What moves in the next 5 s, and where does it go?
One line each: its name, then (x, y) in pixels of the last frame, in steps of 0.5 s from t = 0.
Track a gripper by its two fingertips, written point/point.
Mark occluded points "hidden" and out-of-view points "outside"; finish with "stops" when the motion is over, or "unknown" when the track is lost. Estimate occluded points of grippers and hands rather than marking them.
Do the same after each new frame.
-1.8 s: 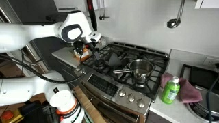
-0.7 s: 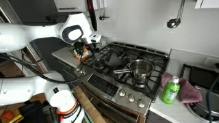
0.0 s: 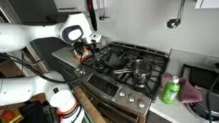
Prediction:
grey pot holder: (116, 61) (116, 61) (116, 61) (116, 61) (116, 61) (114, 60) (114, 59) (115, 57) (115, 57) (118, 61) (121, 66)
gripper: (100, 62)/(96, 57) (103, 61)/(99, 55) (110, 59)/(105, 55) (114, 60)/(108, 57) (114, 61)/(111, 59) (114, 60)/(114, 60) (113, 56)/(113, 56) (114, 53)/(114, 53) (115, 53)/(115, 53) (116, 57)/(116, 57) (121, 62)/(121, 62)

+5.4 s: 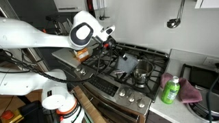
grey pot holder: (127, 63) (127, 68) (126, 73) (125, 73) (124, 73) (123, 73) stops
gripper: (127, 60)/(126, 60) (126, 65)/(126, 65) (125, 73)/(123, 73) (123, 77)/(117, 75) (121, 77)/(114, 73) (120, 76)/(113, 70) (119, 73)/(113, 67) (121, 68)/(116, 61) (124, 69)/(120, 62) (123, 72)/(120, 66) (123, 71)/(122, 68)

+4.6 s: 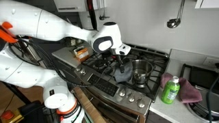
grey pot holder: (123, 72) (124, 71) (124, 70) (124, 67) (123, 65) (123, 66) (123, 66) (121, 66) (119, 67) (117, 68) (118, 70)
steel saucepan: (139, 71) (139, 69) (138, 67) (137, 64) (137, 62) (137, 63) (137, 64) (136, 65) (136, 67) stops
gripper: (123, 73)/(120, 67) (123, 71)/(122, 68) (123, 70)/(122, 67) (125, 66)/(123, 64) (122, 63)/(120, 61) (122, 65)/(120, 63) (122, 65)/(120, 62) (120, 66)/(120, 63) (119, 67)/(119, 63) (114, 61)/(115, 58) (113, 64)/(113, 59)

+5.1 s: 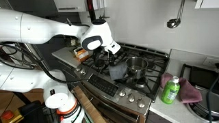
grey pot holder: (118, 71) (119, 72) (120, 72) (120, 72) (120, 72) (120, 72) (119, 70) (118, 69) (117, 66) (114, 64) (112, 63)
steel saucepan: (135, 67) (135, 67) (135, 67) (135, 67) (135, 67) (135, 67) (134, 66) (134, 66) (133, 65) (131, 63) (129, 63)
gripper: (114, 66)/(113, 60) (117, 68)/(115, 60) (119, 62)/(116, 54) (121, 69)/(116, 61) (122, 72)/(117, 64) (122, 71)/(119, 67) (121, 68)/(120, 66) (119, 66)/(119, 66) (118, 63)/(118, 63) (117, 60)/(117, 60) (113, 59)/(113, 59)

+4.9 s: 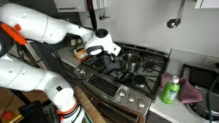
grey pot holder: (112, 63) (109, 63) (107, 63) (106, 64) stops
steel saucepan: (129, 63) (126, 62) (122, 61) (120, 60) stops
gripper: (113, 58)/(113, 58) (110, 59)/(110, 59) (106, 58)/(106, 58) (103, 58)/(103, 58) (103, 59)/(103, 59) (106, 62)/(103, 57) (108, 63)/(104, 56) (110, 61)/(106, 54) (111, 61)/(107, 54) (134, 64)/(132, 53) (154, 72)/(154, 61)

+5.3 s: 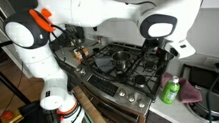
green soap bottle: (171, 91) (171, 91) (171, 91) (171, 91) (171, 91) (170, 90) (170, 90) (167, 84) (164, 75) (160, 64) (152, 59)
gripper: (157, 78)/(160, 67) (166, 84)/(169, 73) (173, 83)/(176, 72) (175, 86)/(179, 75) (174, 91)/(178, 80) (172, 93)/(177, 82) (169, 91)/(173, 82) (167, 87)/(171, 80) (163, 74)/(163, 68) (158, 61)/(157, 56) (149, 59)/(148, 54)

